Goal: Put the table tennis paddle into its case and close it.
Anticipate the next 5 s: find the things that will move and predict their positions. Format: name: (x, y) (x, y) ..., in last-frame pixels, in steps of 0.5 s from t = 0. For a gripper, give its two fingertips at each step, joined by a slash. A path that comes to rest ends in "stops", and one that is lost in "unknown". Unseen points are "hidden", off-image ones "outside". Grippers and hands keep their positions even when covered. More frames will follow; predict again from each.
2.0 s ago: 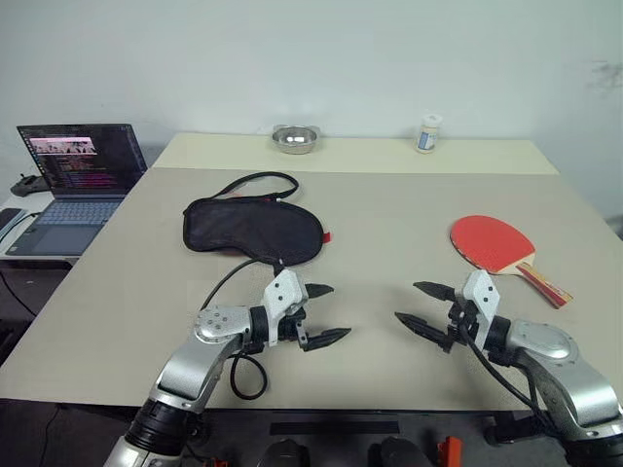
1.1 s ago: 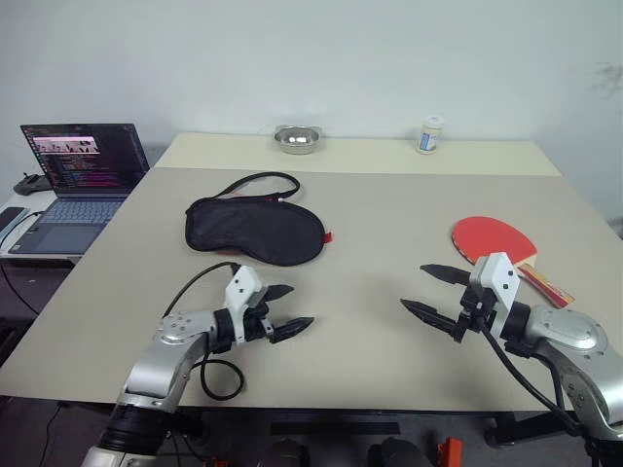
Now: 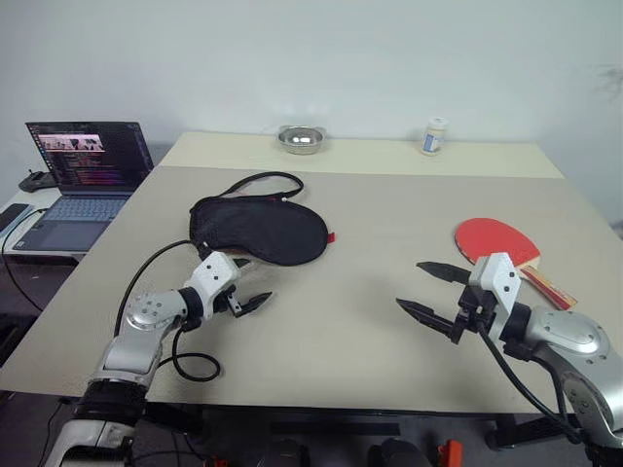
black and red paddle case: (256, 227) (256, 227) (257, 227) (255, 223) (285, 246) (309, 263) (309, 265) (309, 265) (309, 265) (311, 263) (336, 261)
blue and white plush zipper charm: hidden hidden hidden hidden hidden (268, 255) (267, 256) (274, 257) (274, 257) (274, 256) (286, 250)
left gripper: (251, 260)/(273, 292) (254, 249)/(276, 274) (261, 245)/(281, 267) (268, 250)/(273, 256) (342, 254)/(347, 258) (386, 252)/(393, 258) (375, 235)/(391, 252) (313, 198)/(329, 224) (289, 227)/(298, 258) (286, 236)/(293, 271) (300, 235)/(305, 271)
right gripper: (416, 264)/(395, 299) (413, 263)/(394, 301) (417, 258)/(396, 296) (422, 252)/(400, 288) (432, 251)/(411, 287) (443, 250)/(421, 286) (449, 247)/(425, 280) (430, 257)/(403, 274) (405, 263)/(378, 282) (382, 259)/(362, 275) (401, 249)/(391, 257)

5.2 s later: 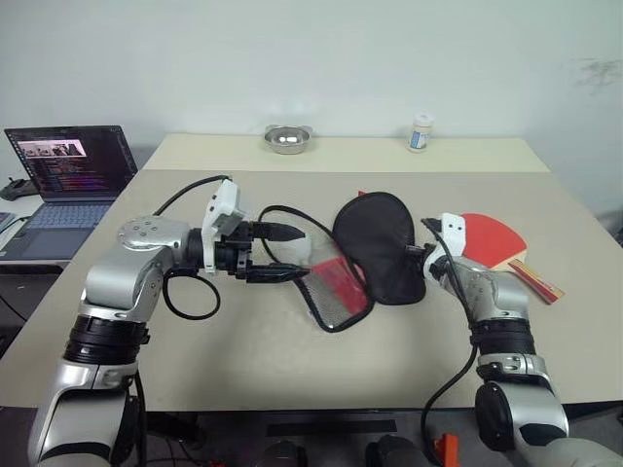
black and red paddle case: (346, 260) (363, 262) (372, 264) stops
red table tennis paddle: (494, 249) (494, 249) (494, 249) (494, 249) (494, 249) (490, 248) (499, 230) (452, 223) (414, 232) (407, 242) (403, 246)
blue and white plush zipper charm: (291, 247) (308, 239) (317, 237) stops
left gripper: (306, 234)/(311, 270) (313, 233)/(317, 269) (318, 232)/(321, 268) (332, 234)/(334, 270) (340, 234)/(342, 271) (339, 234)/(341, 271) (337, 232)/(339, 268) (331, 229)/(335, 264) (327, 227)/(333, 261) (326, 227)/(332, 261) (323, 231)/(329, 264)
right gripper: (408, 245)/(403, 249) (422, 248)/(417, 253) (464, 234)/(439, 251) (511, 243)/(478, 258) (528, 258)/(500, 273) (515, 263)/(501, 273) (514, 249)/(505, 255) (461, 246)/(453, 251) (424, 255)/(415, 261) (420, 264)/(410, 271) (418, 263)/(398, 271)

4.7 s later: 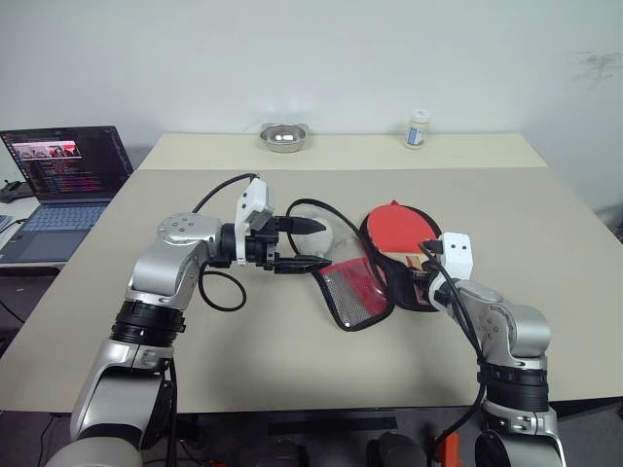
black and red paddle case: (372, 264) (372, 264) (372, 264) (392, 256) (409, 254) (412, 258) (412, 258) (403, 257) (364, 267) (339, 291) (352, 317)
red table tennis paddle: (404, 245) (403, 246) (407, 246) (407, 246) (407, 246) (410, 246) (411, 246) (402, 246) (363, 256) (339, 278) (351, 301)
blue and white plush zipper charm: (317, 237) (317, 237) (317, 237) hidden hidden (325, 233) (325, 233) (317, 234) (299, 241) (276, 256) (277, 255)
left gripper: (326, 228)/(332, 262) (320, 233)/(327, 266) (277, 263)/(284, 286) (355, 249)/(360, 262) (403, 238)/(407, 243) (369, 236)/(372, 240) (345, 241)/(347, 246) (332, 248)/(334, 252) (318, 279)/(319, 283) (318, 291)/(319, 296) (319, 298)/(321, 302)
right gripper: (418, 268)/(408, 273) (419, 260)/(391, 270) (439, 235)/(411, 269) (461, 237)/(432, 269) (482, 239)/(452, 268) (479, 243)/(447, 257) (463, 256)/(433, 264) (431, 260)/(420, 266) (382, 275)/(376, 280) (357, 298)/(351, 304) (374, 323)/(368, 329)

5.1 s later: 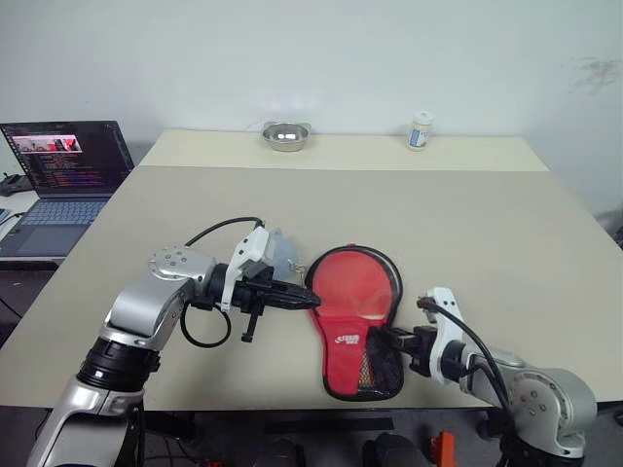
blue and white plush zipper charm: (278, 254) (278, 254) (282, 254) (275, 254) (281, 256) (284, 256) (289, 257) (282, 252) (307, 240) hidden hidden
left gripper: (319, 299)/(321, 304) (320, 300)/(322, 305) (321, 296)/(323, 301) (321, 279)/(323, 284) (284, 230)/(301, 259) (274, 238)/(297, 257) (289, 247)/(305, 261) (286, 245)/(296, 254) (313, 236)/(316, 244) (376, 224)/(379, 233) (405, 234)/(408, 242)
right gripper: (379, 328)/(373, 334) (383, 334)/(377, 340) (376, 335)/(370, 344) (407, 270)/(383, 302) (349, 281)/(328, 310) (345, 284)/(324, 314) (349, 279)/(327, 310) (345, 283)/(322, 314) (349, 284)/(327, 316) (347, 288)/(324, 320) (346, 289)/(324, 321)

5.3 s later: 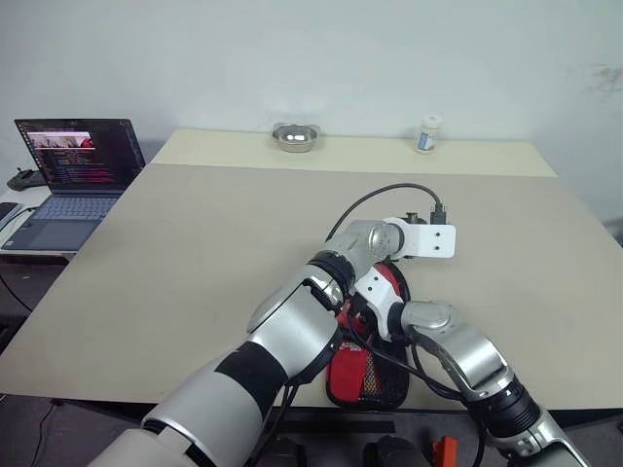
black and red paddle case: (362, 328) (362, 328) (362, 328) (362, 328) (362, 328) (362, 328) (362, 328) (378, 332) (387, 335) (391, 335) (397, 339)
red table tennis paddle: (361, 310) (361, 310) (361, 310) (361, 310) (361, 310) (361, 310) (361, 310) (376, 316) (385, 319) (389, 320) (395, 323)
blue and white plush zipper charm: hidden hidden (397, 228) (397, 228) (395, 228) (390, 227) (392, 226) (449, 261) (477, 284) (480, 289) (479, 319)
left gripper: (422, 240)/(425, 248) (401, 212)/(409, 237) (377, 215)/(388, 246) (367, 264)/(373, 301) (371, 284)/(375, 324) (370, 284)/(375, 323) (370, 283)/(376, 322) (382, 288)/(389, 328) (389, 292)/(395, 331) (396, 293)/(399, 332) (405, 296)/(406, 336)
right gripper: (346, 289)/(323, 321) (349, 290)/(326, 322) (377, 280)/(352, 311) (434, 247)/(405, 272) (435, 214)/(404, 224) (407, 207)/(381, 216) (395, 215)/(384, 221) (451, 248)/(441, 260) (480, 269)/(469, 284) (482, 273)/(470, 288) (481, 305)/(469, 320)

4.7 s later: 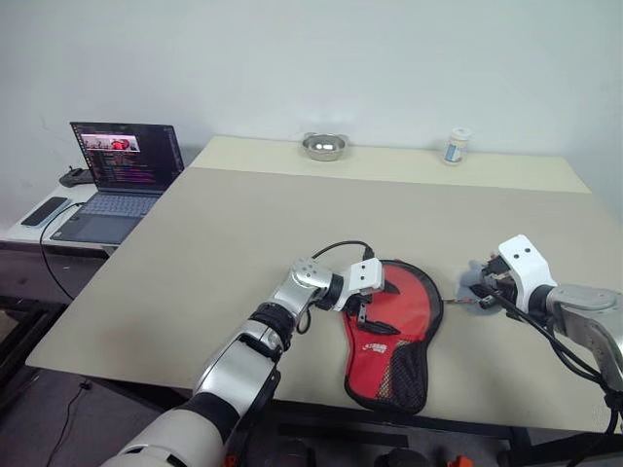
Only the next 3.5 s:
black and red paddle case: (392, 335) (400, 341) (417, 351) (417, 351) (417, 351) (417, 351) (405, 344) (402, 341)
red table tennis paddle: (390, 320) (398, 326) (416, 336) (416, 336) (416, 336) (416, 336) (403, 327) (401, 324)
blue and white plush zipper charm: (479, 289) (479, 339) (491, 380) (486, 416) (479, 428) hidden (413, 451) (415, 451)
left gripper: (400, 293)/(401, 333) (408, 298)/(410, 338) (424, 306)/(426, 348) (423, 306)/(426, 348) (424, 306)/(426, 348) (425, 306)/(427, 347) (366, 279)/(372, 317) (338, 271)/(347, 309)
right gripper: (481, 272)/(469, 287) (482, 327)/(469, 342) (494, 371)/(480, 388) (491, 404)/(476, 424) (488, 418)/(468, 444) (494, 346)/(478, 394) (476, 282)/(453, 311) (466, 255)/(442, 276)

